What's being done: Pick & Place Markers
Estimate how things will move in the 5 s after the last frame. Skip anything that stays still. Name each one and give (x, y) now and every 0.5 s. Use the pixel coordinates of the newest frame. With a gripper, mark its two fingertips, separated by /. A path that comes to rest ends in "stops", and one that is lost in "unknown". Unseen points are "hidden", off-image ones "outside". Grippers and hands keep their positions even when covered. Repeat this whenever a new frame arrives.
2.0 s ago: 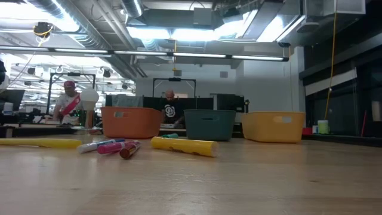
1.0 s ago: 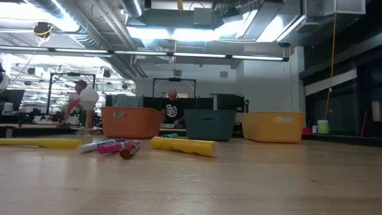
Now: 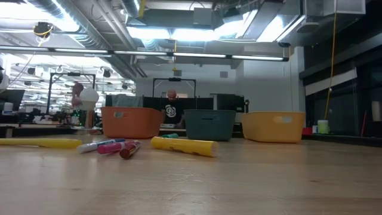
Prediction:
yellow marker: (142, 6) (140, 31) (134, 53) (131, 70) (129, 89) (128, 108) (129, 114) (129, 115) hidden hidden hidden
robot's left gripper: outside (148, 27)/(149, 26) (145, 47)/(146, 47) (142, 68)/(143, 67) (141, 88)/(142, 88) (142, 106)/(143, 106) (143, 116)/(145, 116) (143, 117)/(144, 116) (142, 125)/(143, 125) (141, 128)/(143, 128) (139, 128)/(145, 128)

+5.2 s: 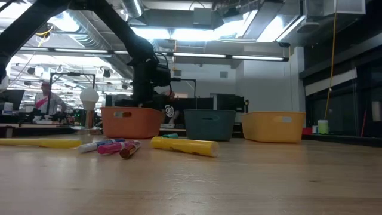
robot's left gripper: (140, 127)/(146, 127) (142, 126)/(143, 126) (146, 96)/(146, 96) (158, 36)/(158, 36) outside outside outside outside outside outside outside

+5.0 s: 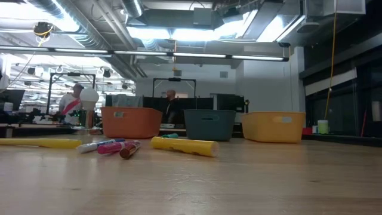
robot's left gripper: outside outside (64, 19)/(55, 9) (71, 34)/(47, 15) (78, 43)/(52, 27) (87, 53)/(63, 42) (102, 54)/(82, 43) (84, 80)/(62, 72) (67, 104)/(40, 99) (56, 124)/(27, 121) (69, 130)/(45, 129)

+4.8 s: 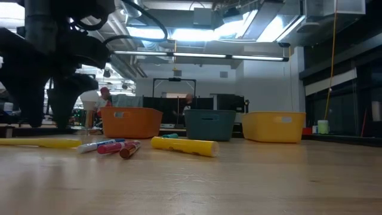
long yellow marker: (37, 143) (37, 143) (39, 142) (40, 142) (39, 142) (37, 139) (38, 125) (46, 96) (61, 60) (87, 23) (103, 1)
robot's left gripper: (62, 130)/(36, 128) (68, 140)/(43, 141) (64, 149)/(39, 150) (52, 150)/(48, 150) (51, 149)/(47, 149) (52, 147)/(48, 147) (54, 131)/(51, 130) (68, 99)/(66, 97) (93, 55)/(92, 52) (126, 2)/outside outside

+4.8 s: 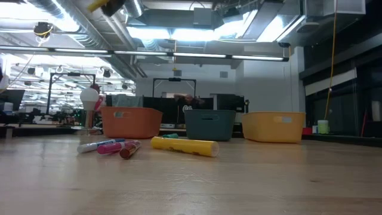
long yellow marker: (103, 1) hidden hidden (140, 5) (139, 17) (138, 39) (138, 65) (136, 85) (135, 96) hidden hidden
robot's left gripper: outside outside outside outside (146, 6)/(147, 5) (149, 32)/(150, 31) (148, 61)/(150, 60) (146, 83)/(147, 83) (146, 101)/(148, 100) (145, 114)/(146, 113) (142, 126)/(143, 125)

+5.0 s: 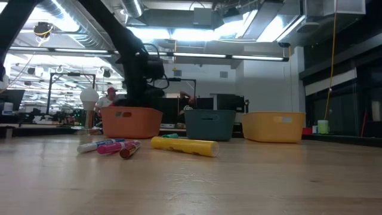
robot's left gripper: (142, 126)/(143, 125) (141, 128)/(143, 128) (139, 128)/(144, 128) (137, 129)/(143, 128) (138, 128)/(138, 128) (142, 106)/(142, 106) (145, 78)/(145, 78) (154, 57)/(154, 57) (166, 1)/(166, 1) outside outside

